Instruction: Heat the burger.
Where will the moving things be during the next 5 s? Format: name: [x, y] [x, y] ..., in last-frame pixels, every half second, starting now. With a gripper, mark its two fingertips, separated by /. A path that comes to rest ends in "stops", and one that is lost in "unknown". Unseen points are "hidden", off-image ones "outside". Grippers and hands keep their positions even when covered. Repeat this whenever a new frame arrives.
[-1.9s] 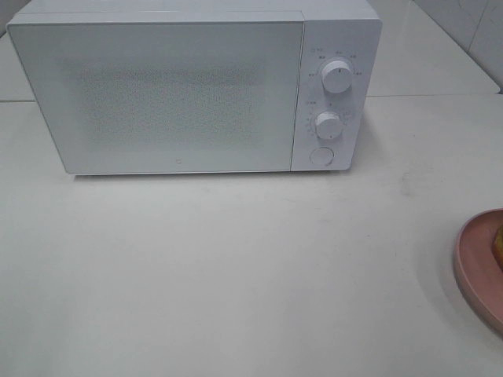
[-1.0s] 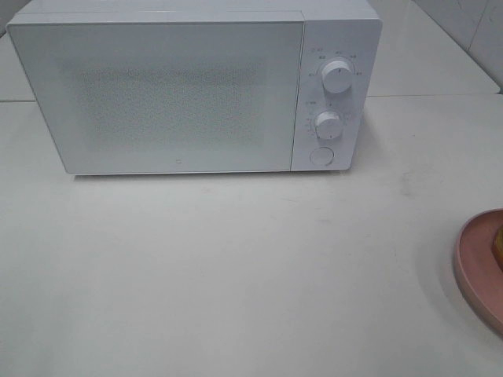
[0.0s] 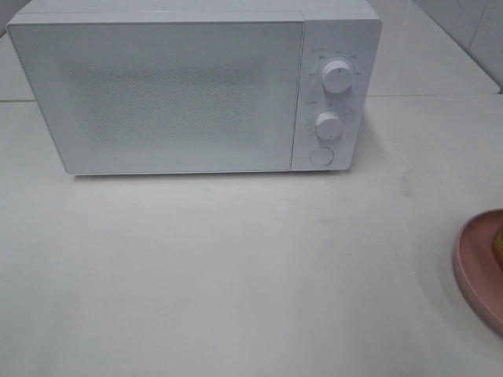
black robot gripper: outside outside [468, 88]/[501, 106] [438, 120]/[498, 131] [391, 137]/[472, 151] [356, 155]/[462, 172] [340, 162]/[455, 182] [339, 146]/[448, 169] [329, 146]/[426, 172] [339, 143]/[401, 185] [353, 153]/[365, 195]

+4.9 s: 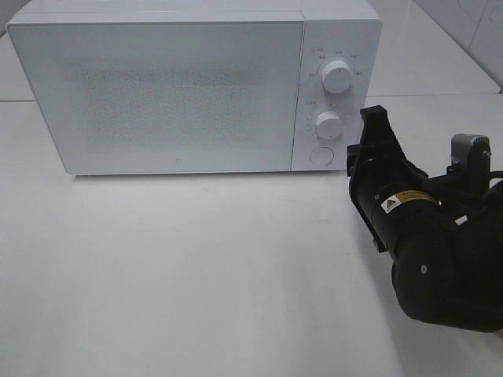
white microwave door: [167, 97] [167, 97] [167, 97] [167, 97] [167, 97] [167, 97] [167, 97] [141, 129] [114, 159] [101, 173] [101, 173]
black robot gripper: [354, 149]/[368, 196] [348, 169]/[355, 191] [337, 168]/[340, 177] [330, 161]/[332, 168] [327, 159]/[329, 166] [324, 157]/[326, 163] [320, 154]/[323, 161] [319, 154]/[322, 160] [320, 153]/[323, 160] [325, 153]/[327, 160] [326, 162]/[329, 168]

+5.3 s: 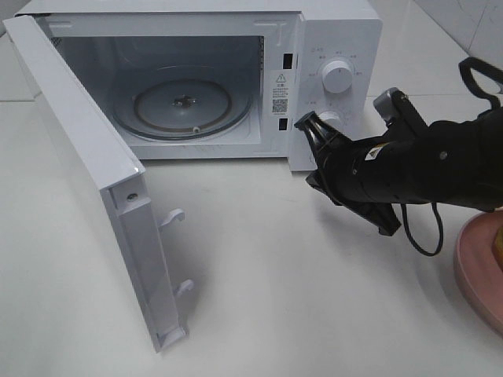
pink plate: [486, 269] [486, 269] [486, 269] [486, 269] [486, 269] [486, 269] [486, 269] [487, 269] [489, 269] [497, 269] [498, 272]
black robot gripper: [310, 177]/[314, 182] [305, 219]/[311, 223] [356, 269]/[364, 272] [392, 283]/[416, 271] [427, 297]/[469, 271] [430, 299]/[480, 273] [424, 299]/[481, 275] [442, 295]/[478, 276] [466, 293]/[479, 281] [486, 303]/[494, 292] [489, 302]/[497, 291]

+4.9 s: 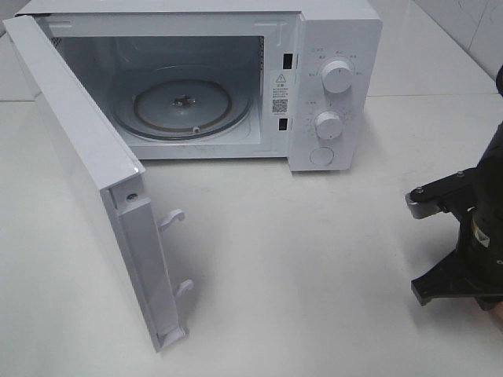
pink plate: [498, 272] hidden [490, 220] [457, 220] [421, 223] [391, 220] [363, 218] [325, 196] [317, 176] [298, 169] [263, 155]
burger: hidden hidden [500, 173] [459, 174] [404, 181] [359, 188] [329, 194] [293, 169] [288, 150] [270, 146] [237, 133]
black robot gripper: [485, 306]/[494, 295] [495, 280]/[500, 269] [492, 246]/[497, 234] [478, 232]/[481, 218] [456, 229]/[458, 213] [427, 227]/[428, 211] [404, 219]/[405, 203] [372, 194]/[373, 179] [368, 170]/[369, 156] [347, 163]/[349, 149] [307, 150]/[308, 136]

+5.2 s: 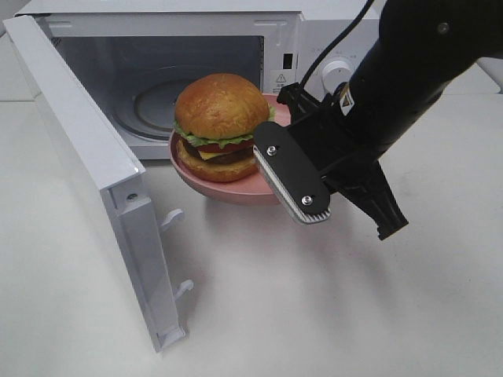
pink plate: [249, 149] [220, 139] [196, 129] [186, 120] [187, 109] [187, 100] [182, 96] [187, 99] stops
burger: [223, 128] [197, 119] [175, 108] [165, 97] [163, 87] [162, 79] [160, 77] [165, 79] stops
black robot gripper: [291, 145]/[292, 131] [259, 136]/[260, 123] [232, 128]/[233, 116] [216, 121]/[216, 110] [208, 114]/[209, 103] [203, 108]/[204, 97] [196, 106]/[197, 95] [200, 108]/[200, 97] [200, 120]/[205, 82] [203, 130]/[210, 74] [215, 143]/[224, 57]

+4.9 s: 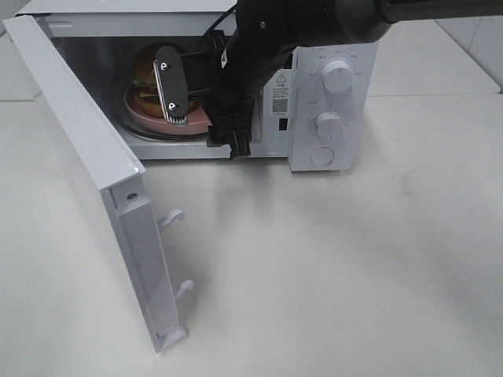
black robot gripper: [212, 140]/[219, 61] [229, 156]/[249, 46] [263, 174]/[293, 51] [306, 203]/[349, 82] [367, 223]/[416, 113] outside outside outside outside outside outside

